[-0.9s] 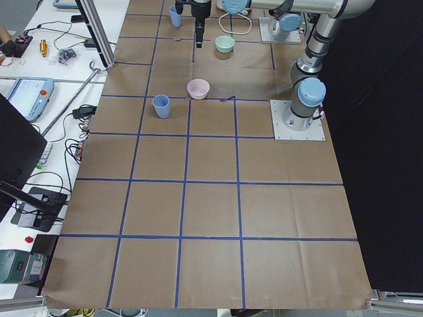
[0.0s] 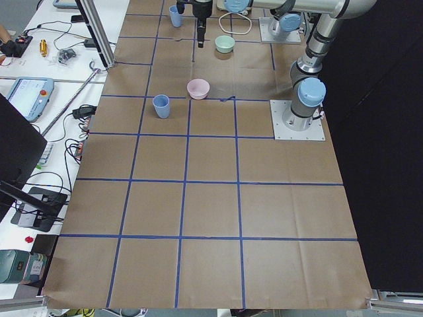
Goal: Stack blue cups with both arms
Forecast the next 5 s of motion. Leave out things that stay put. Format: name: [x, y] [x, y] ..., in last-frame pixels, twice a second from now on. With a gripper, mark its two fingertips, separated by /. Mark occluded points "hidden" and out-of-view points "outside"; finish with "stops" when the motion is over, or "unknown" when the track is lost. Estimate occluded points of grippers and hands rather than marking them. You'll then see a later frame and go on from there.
blue cup: [161, 106] [161, 106] [161, 106] [161, 106] [161, 106] [161, 106] [160, 105] [158, 102] [160, 82] [163, 58] [170, 57]
blue cup: [176, 16] hidden hidden hidden hidden [176, 16] [177, 10] [178, 3] hidden hidden hidden
right gripper: [201, 48]/[201, 44] [190, 55]/[190, 51] [180, 62]/[179, 57] [172, 74]/[171, 68] [166, 88]/[166, 83] [161, 103]/[161, 98] [159, 103]/[159, 99] [158, 99]/[158, 96] [160, 77]/[160, 75] [163, 53]/[164, 50] [170, 53]/[170, 50]

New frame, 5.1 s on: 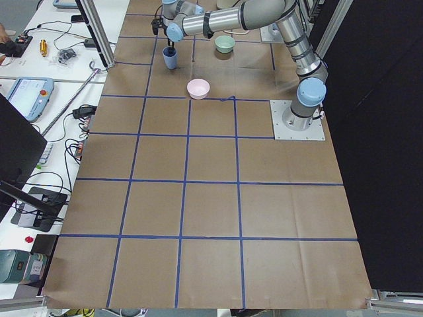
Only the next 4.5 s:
blue cup: hidden hidden hidden hidden [168, 25] [167, 34] [167, 42] [169, 48] stops
right gripper: [171, 53]/[171, 50] [173, 47]/[173, 43] [174, 43]/[174, 39] [178, 47]/[177, 42] [195, 49]/[195, 44] [200, 43]/[200, 38] stops
left gripper: outside outside outside outside [171, 19]/[171, 16] [168, 27]/[169, 25] [168, 36]/[169, 33] [168, 39]/[167, 35] outside outside

